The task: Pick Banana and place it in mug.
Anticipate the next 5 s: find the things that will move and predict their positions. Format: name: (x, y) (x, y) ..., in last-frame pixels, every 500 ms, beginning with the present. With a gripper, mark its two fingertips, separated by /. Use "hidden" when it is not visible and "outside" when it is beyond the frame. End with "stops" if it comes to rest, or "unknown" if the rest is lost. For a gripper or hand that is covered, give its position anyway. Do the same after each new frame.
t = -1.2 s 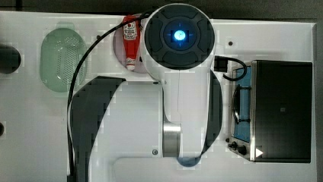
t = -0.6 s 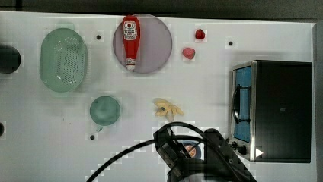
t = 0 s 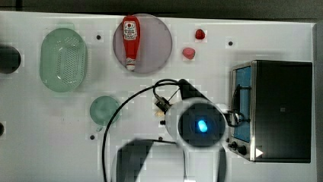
yellow peeled banana: (168, 109) hidden hidden (168, 109) hidden (169, 106) (167, 102) hidden hidden hidden hidden
gripper: (186, 128)/(164, 109) (177, 120)/(157, 112) (178, 111)/(158, 109) (175, 114)/(159, 113) (170, 110)/(162, 109) (177, 112)/(167, 111) (162, 109)/(150, 107) (95, 132)/(83, 130) (87, 129)/(77, 125) (112, 124)/(101, 117) (113, 116)/(93, 104)

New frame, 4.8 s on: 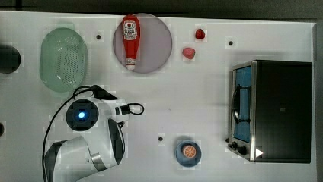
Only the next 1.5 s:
gripper: (115, 122)/(99, 111) (115, 117)/(96, 102) (150, 107)/(129, 85) (203, 120)/(184, 86)

